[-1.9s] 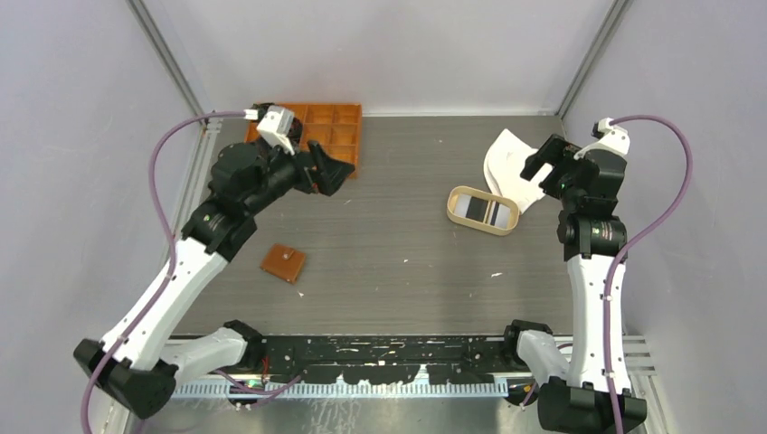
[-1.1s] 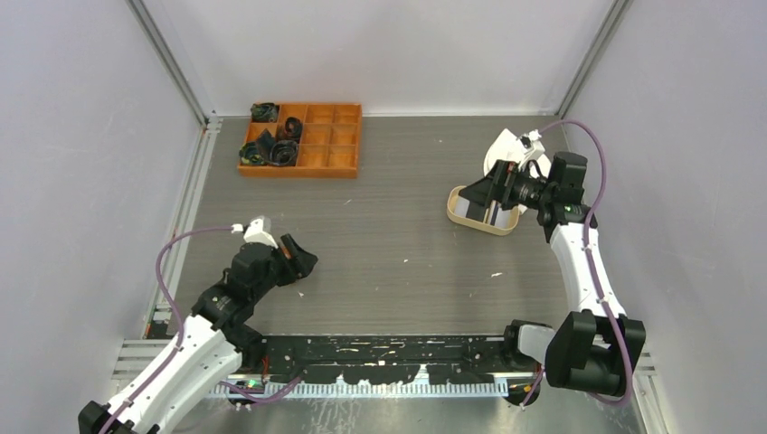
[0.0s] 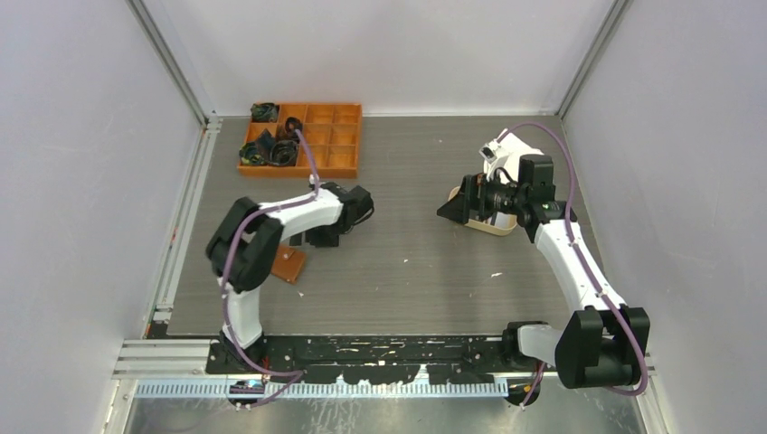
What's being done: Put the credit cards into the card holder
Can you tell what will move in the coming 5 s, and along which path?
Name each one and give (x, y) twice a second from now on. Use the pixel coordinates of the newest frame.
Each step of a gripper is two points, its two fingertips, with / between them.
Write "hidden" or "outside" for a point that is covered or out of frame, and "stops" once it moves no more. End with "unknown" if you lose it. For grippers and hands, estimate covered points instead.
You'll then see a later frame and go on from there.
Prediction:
brown leather card holder: (285, 264) (285, 265) (295, 263) (356, 247) (397, 233) (403, 226) (413, 249) (420, 265) (416, 267) (408, 261) (410, 260)
robot's left gripper: (290, 244)/(314, 244) (287, 264)/(300, 265) (317, 262)/(319, 262) (372, 270)/(373, 271) (396, 249)/(398, 250) (397, 241)/(404, 249) (377, 263)/(400, 290) (385, 278)/(400, 306) (405, 278)/(413, 295) (407, 276)/(408, 277) (410, 274)/(411, 274)
robot's right gripper: (439, 211)/(458, 203) (439, 212)/(459, 204) (438, 212)/(456, 204) (419, 213)/(432, 213) (400, 216)/(416, 225) (405, 226)/(406, 227) (411, 238)/(412, 237) (421, 263)/(421, 261) (416, 274)/(415, 271) (427, 280)/(423, 247) (432, 284)/(427, 247)

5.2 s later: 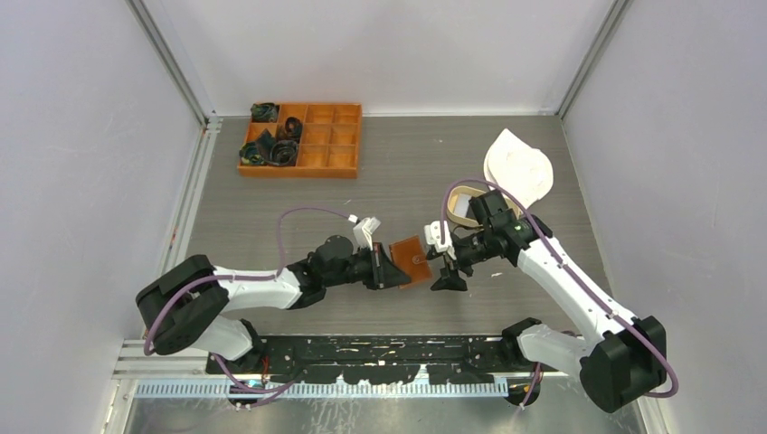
robot's left gripper: (408, 278)/(409, 279) (415, 283)/(416, 284) (419, 286)/(420, 286) (420, 285)/(421, 285) (412, 284)/(413, 283) (387, 288)/(398, 287) (395, 283)/(421, 301) (398, 272)/(424, 282) (399, 274)/(415, 280) (396, 271)/(414, 277) (402, 267)/(412, 272)
robot's right gripper: (431, 287)/(426, 259) (428, 274)/(426, 251) (425, 277)/(423, 258) (423, 271)/(422, 265) (425, 264)/(425, 260) (420, 264)/(420, 261) stops

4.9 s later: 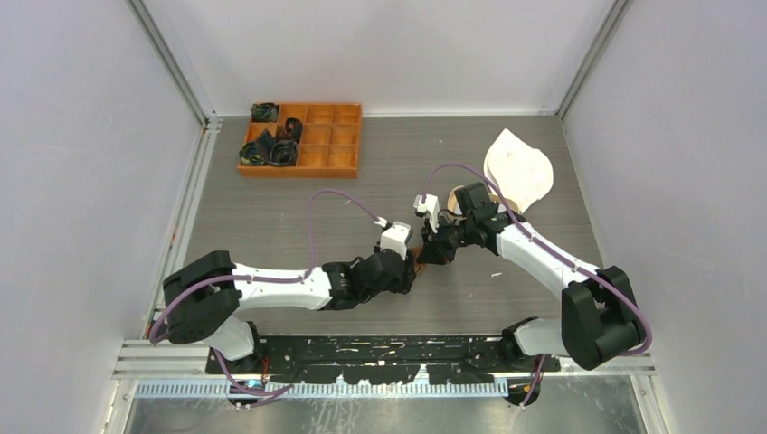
robot's left gripper: (401, 267)/(415, 273) (401, 265)/(402, 265) (388, 273)/(389, 273) (385, 275)/(386, 275) stops
robot's right gripper: (418, 260)/(419, 257) (419, 261)/(420, 259) (428, 273)/(429, 265) (412, 256)/(413, 253) (414, 255)/(414, 255) (413, 260)/(413, 259) (408, 250)/(410, 249) (408, 264)/(409, 263) (410, 262)/(412, 261) (405, 267)/(406, 266) (402, 264)/(411, 260)

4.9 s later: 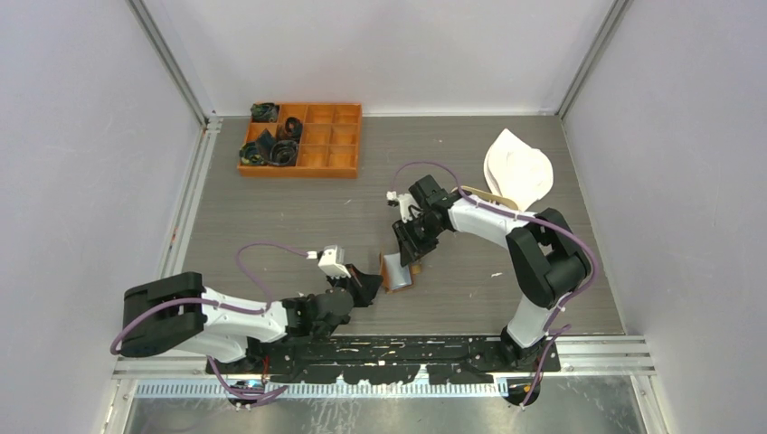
brown leather card holder: (397, 271) (397, 271) (397, 271) (397, 271) (397, 270) (393, 270) (386, 272) (383, 271) (382, 271) stops
robot's left gripper: (379, 275)/(380, 275) (379, 275)/(381, 275) (381, 276)/(382, 276) (380, 276)/(381, 276) (380, 277)/(381, 277) (371, 280)/(372, 280) (351, 290)/(364, 288) (348, 293)/(373, 296) (359, 279)/(390, 286) (360, 278)/(367, 278) (355, 279)/(360, 279)
robot's right gripper: (403, 264)/(410, 260) (398, 269)/(405, 266) (399, 263)/(407, 260) (398, 263)/(407, 261) (390, 265)/(397, 264) (379, 263)/(385, 265) (370, 268)/(376, 272) (366, 267)/(372, 271) (365, 268)/(371, 272) (367, 267)/(373, 271) (374, 259)/(380, 263)

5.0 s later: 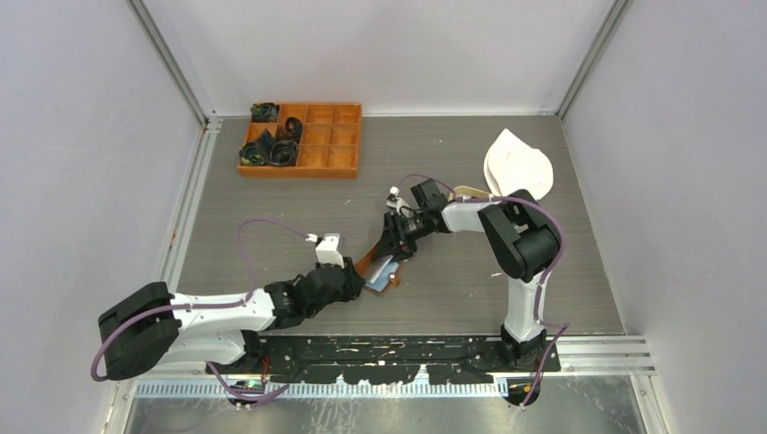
brown leather card holder: (378, 267) (379, 265) (379, 265) (373, 265) (372, 268) (384, 262) (400, 259) stops
robot's left gripper: (354, 278)/(363, 279) (347, 266)/(374, 280) (354, 254)/(381, 267) (364, 261)/(367, 263) (352, 266)/(353, 266) (370, 258)/(371, 257) (381, 257)/(382, 257) (377, 262)/(386, 259) (344, 250)/(370, 251) (372, 264)/(379, 266) (384, 266)/(390, 268)
robot's right gripper: (373, 259)/(380, 263) (366, 243)/(370, 249) (365, 245)/(369, 251) (361, 245)/(366, 251) (376, 232)/(380, 231) (392, 264)/(393, 262) stops

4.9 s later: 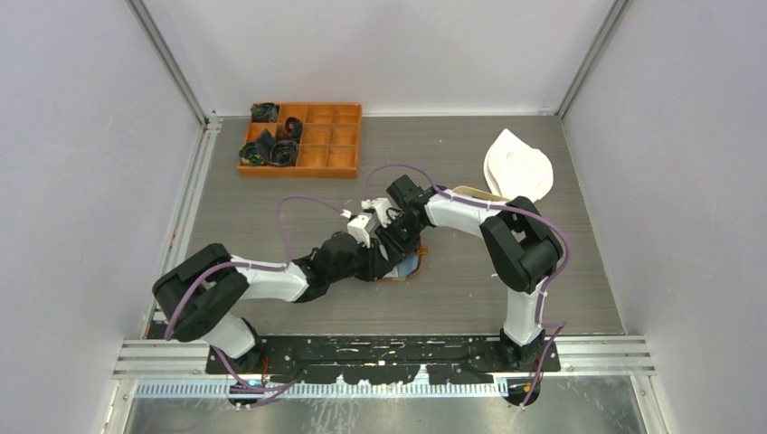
brown leather card holder: (397, 261) (405, 260) (408, 261) stops
robot's left gripper: (386, 264)/(392, 266) (383, 264)/(388, 265) (386, 267)/(390, 268) (391, 266)/(397, 268) (396, 227)/(408, 229) (392, 176)/(408, 169) (386, 182)/(409, 183) (362, 246)/(382, 261) (368, 257)/(392, 265) (385, 248)/(404, 251) (394, 258)/(396, 258)
robot's right gripper: (392, 265)/(396, 261) (408, 263)/(410, 258) (431, 266)/(432, 262) (429, 259)/(431, 254) (419, 255)/(421, 250) (418, 258)/(421, 254) (418, 254)/(422, 250) (407, 252)/(411, 250) (397, 254)/(401, 253) stops

